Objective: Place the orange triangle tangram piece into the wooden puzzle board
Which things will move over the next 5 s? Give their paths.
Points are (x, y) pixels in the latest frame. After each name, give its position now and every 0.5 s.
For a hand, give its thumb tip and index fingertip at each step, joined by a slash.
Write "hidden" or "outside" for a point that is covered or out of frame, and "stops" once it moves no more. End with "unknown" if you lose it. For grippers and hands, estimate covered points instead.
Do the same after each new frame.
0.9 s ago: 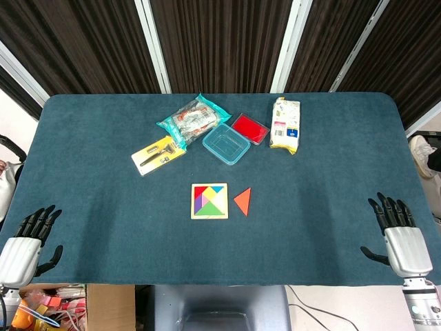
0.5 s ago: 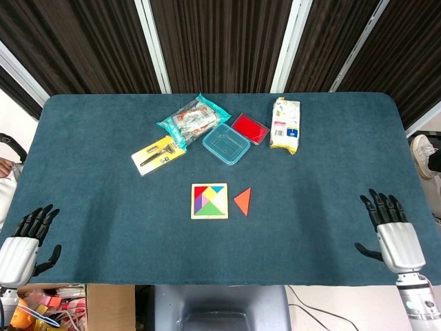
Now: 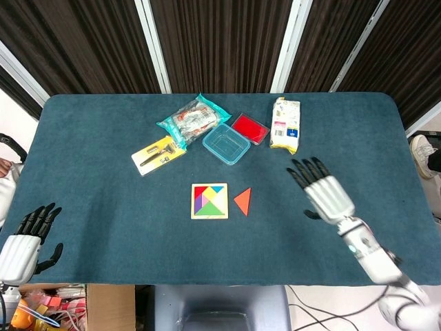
orange triangle tangram piece: (243, 201) (243, 201) (243, 201) (243, 201) (244, 201) (245, 203) (240, 192) (221, 192) (218, 195) (216, 197) (216, 198)
right robot hand: (305, 212)/(287, 169) (267, 201)/(247, 173) (250, 198)/(240, 183) (245, 198)/(235, 187) (242, 199)/(233, 189) (243, 199)/(234, 190) (239, 189)/(230, 179) (220, 189)/(210, 175) (216, 193)/(207, 181) (214, 196)/(205, 186) (214, 197)/(205, 187)

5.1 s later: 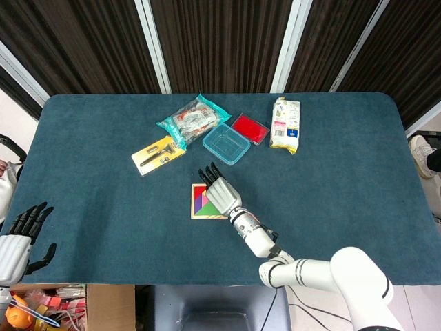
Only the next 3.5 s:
left robot hand: (54, 243)/(53, 208) (53, 243)/(52, 207) (54, 243)/(52, 207) (54, 243)/(53, 208) (54, 244)/(54, 207) (54, 244)/(54, 208) (54, 244)/(54, 208) (68, 248)/(69, 212)
right robot hand: (214, 197)/(205, 187) (214, 197)/(206, 188) (216, 195)/(207, 185) (217, 198)/(208, 188) (216, 200)/(207, 190) (216, 203)/(206, 192) (254, 196)/(236, 168) (362, 232)/(379, 184)

